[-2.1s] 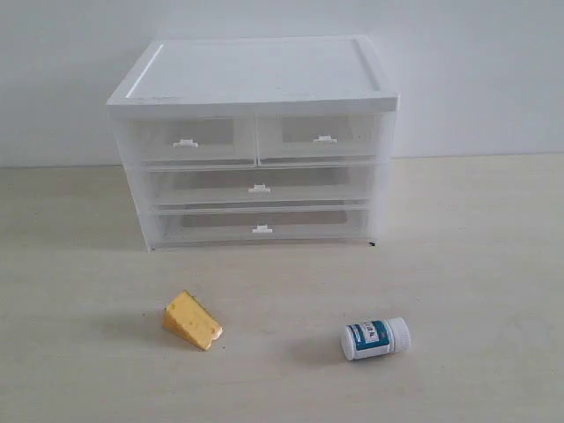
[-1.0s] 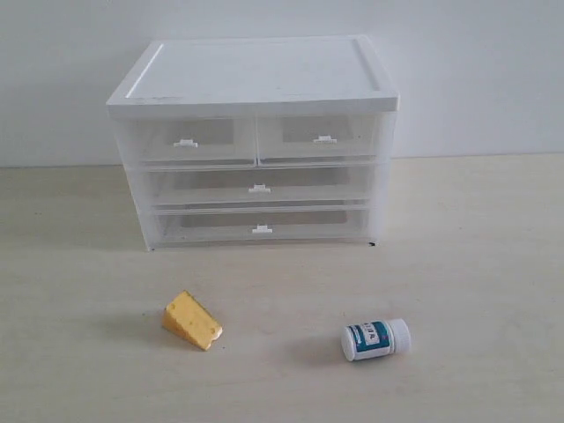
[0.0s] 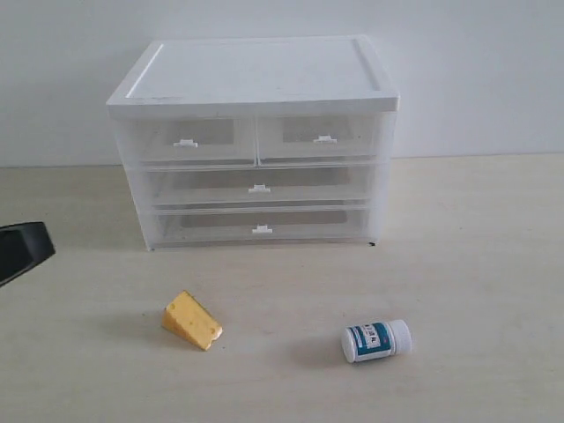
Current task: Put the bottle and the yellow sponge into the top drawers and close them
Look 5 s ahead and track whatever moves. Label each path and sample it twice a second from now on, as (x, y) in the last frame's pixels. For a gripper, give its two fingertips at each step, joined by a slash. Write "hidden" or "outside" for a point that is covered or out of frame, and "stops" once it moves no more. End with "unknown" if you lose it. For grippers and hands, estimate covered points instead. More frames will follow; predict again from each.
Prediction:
robot's left gripper: (48, 234)/(50, 233) (138, 210)/(140, 209) (175, 166)/(177, 165) (182, 162)/(183, 161) (209, 152)/(210, 150) (193, 143)/(200, 134) (197, 146)/(208, 125) (202, 146)/(211, 123) (201, 160)/(215, 127) (194, 165)/(211, 134) (199, 164)/(216, 134)
robot's right gripper: outside outside outside (385, 187)/(385, 187) (362, 142)/(362, 142) (329, 143)/(330, 166) (319, 127)/(324, 161) (321, 132)/(326, 156) (311, 137)/(315, 161) (311, 126)/(313, 149) (312, 137)/(313, 142)

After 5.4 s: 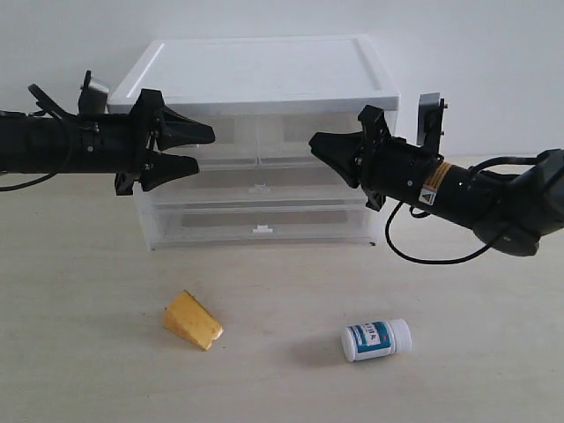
white bottle with teal label: (376, 340) (376, 340) (376, 340) (376, 340) (376, 340) (376, 340) (376, 340) (377, 341) (377, 342) (378, 344) (383, 349)
small clear plastic drawer: (319, 135) (325, 145) (325, 148) (325, 150) (325, 150) (325, 155) (325, 160) (324, 161) (326, 166) (328, 171) (328, 172)
robot's right gripper: (312, 140)/(312, 141) (320, 157)/(320, 158) (329, 180)/(329, 180) (332, 158)/(341, 189) (329, 155)/(335, 181) (323, 161)/(323, 162) (329, 182)/(329, 182) (329, 184)/(330, 185) (311, 190)/(322, 220) (336, 344)/(355, 321) (358, 358)/(369, 323)

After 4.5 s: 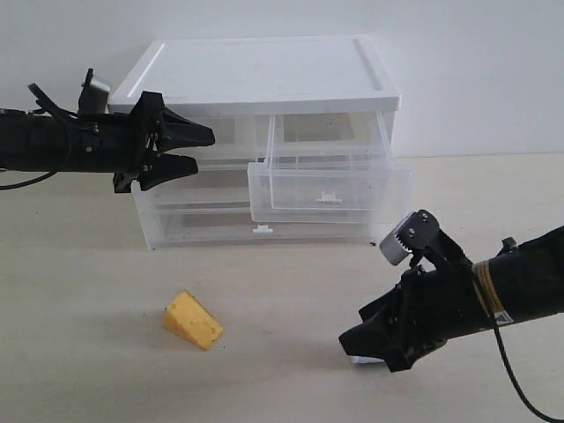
white bottle with teal label: (378, 344) (383, 350) (381, 348) (313, 323) (328, 168) (347, 83) (338, 174) (333, 177) (332, 176) (331, 149) (325, 134)
small clear plastic drawer: (328, 172) (328, 172) (328, 172) (328, 172) (328, 172) (328, 172) (328, 172) (328, 172) (330, 171) (326, 150) (321, 137)
robot's right gripper: (339, 345)/(357, 321) (358, 360)/(370, 323) (369, 362)/(377, 337) (308, 343)/(309, 319) (295, 127)/(307, 123) (334, 76)/(354, 86) (318, 67)/(342, 89) (293, 198)/(315, 209) (330, 201)/(358, 207) (329, 139)/(357, 148) (313, 130)/(340, 139)

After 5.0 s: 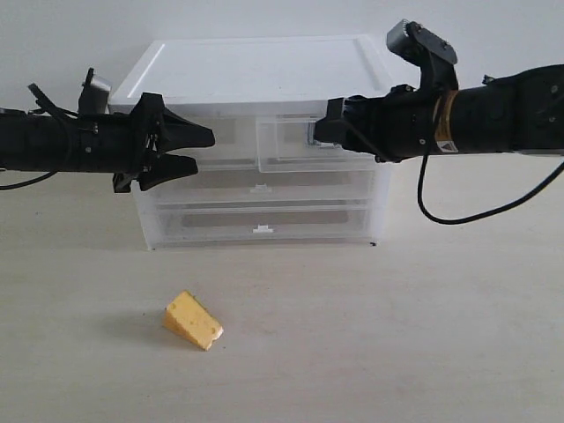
small clear plastic drawer: (321, 137) (319, 135) (319, 135) (319, 135) (319, 135) (319, 135) (319, 135) (319, 135) (318, 136) (317, 137) (309, 136)
small clear plastic drawer: (191, 138) (191, 138) (191, 138) (191, 138) (191, 138) (191, 138) (191, 138) (190, 141) (188, 144) (186, 148) (179, 147)
white plastic drawer cabinet: (256, 143) (256, 143) (256, 143) (256, 143) (256, 143) (256, 143) (256, 143) (254, 144) (253, 146) (251, 148) (244, 146)
robot's left gripper: (199, 167)/(217, 138) (198, 166)/(216, 139) (196, 162)/(203, 149) (178, 145)/(182, 133) (184, 158)/(188, 141) (186, 152)/(188, 136) (186, 147)/(186, 144) (183, 151)/(184, 148) (180, 163)/(180, 160) (179, 164)/(180, 161) (174, 163)/(175, 160)
robot's right gripper: (313, 130)/(340, 139) (284, 123)/(311, 130) (285, 156)/(312, 160) (285, 157)/(312, 160) (285, 157)/(312, 161) (285, 156)/(312, 160) (286, 156)/(313, 160) (295, 151)/(323, 155) (297, 151)/(325, 155) (272, 126)/(302, 134) (254, 132)/(283, 144)

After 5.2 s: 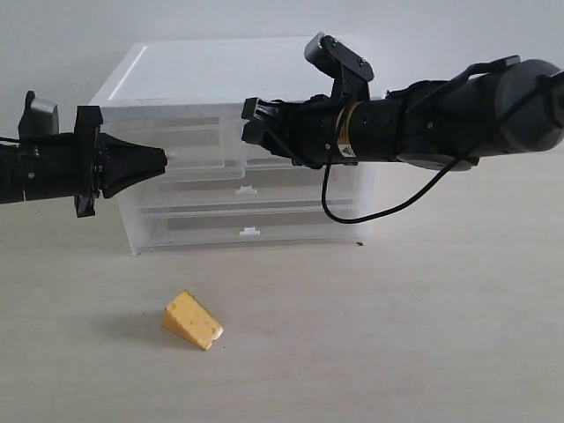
yellow wedge sponge: (192, 320) (192, 320) (192, 320) (192, 320) (192, 320) (192, 320) (192, 320) (191, 320) (189, 319) (181, 328) (158, 246)
small clear plastic drawer: (175, 146) (166, 160) (157, 171) (153, 174) stops
robot's left gripper: (171, 163)/(172, 160) (157, 182)/(158, 180) (150, 206)/(150, 204) (144, 207)/(144, 204) (135, 208)/(136, 204) (131, 210)/(137, 186) stops
robot's right gripper: (249, 125)/(277, 138) (244, 117)/(273, 129) (243, 116)/(272, 128) (242, 117)/(270, 128) (251, 119)/(277, 129) (257, 227)/(284, 223) (207, 326)/(236, 296) (178, 325)/(208, 296) (158, 341)/(189, 312) (172, 335)/(193, 319) (127, 335)/(149, 316)

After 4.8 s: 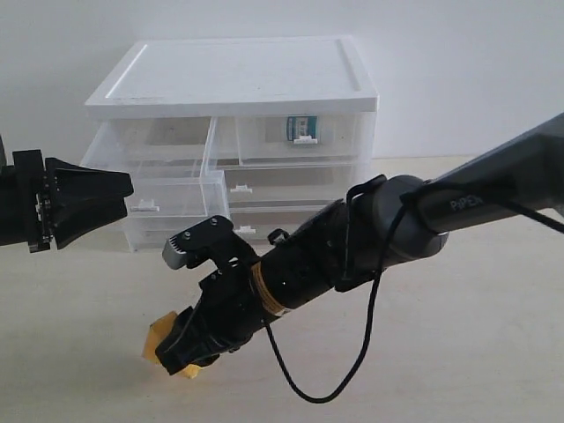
yellow wedge sponge: (172, 345) (140, 116) (165, 132) (172, 167) (175, 182) (177, 174) (183, 155) (183, 148) (188, 140) (190, 137) (190, 135)
small clear plastic drawer: (152, 178) (152, 178) (152, 178) (152, 179) (151, 179) (153, 172) (161, 157) (162, 153) (168, 144) (170, 141) (171, 139)
robot's left gripper: (130, 208)/(137, 184) (130, 207)/(137, 183) (130, 207)/(137, 183) (130, 205)/(136, 181) (134, 204)/(135, 198) (133, 211)/(134, 209) (126, 139)/(127, 137) (141, 190)/(142, 189) (133, 151)/(135, 150) (157, 143)/(158, 141) (139, 139)/(140, 138)
robot's right gripper: (159, 359)/(179, 342) (122, 112)/(154, 98) (140, 136)/(173, 124) (83, 92)/(121, 91) (103, 236)/(104, 235) (200, 225)/(200, 225) (177, 141)/(177, 141) (155, 210)/(155, 210) (222, 147)/(223, 147) (205, 139)/(205, 139) (211, 144)/(211, 144)

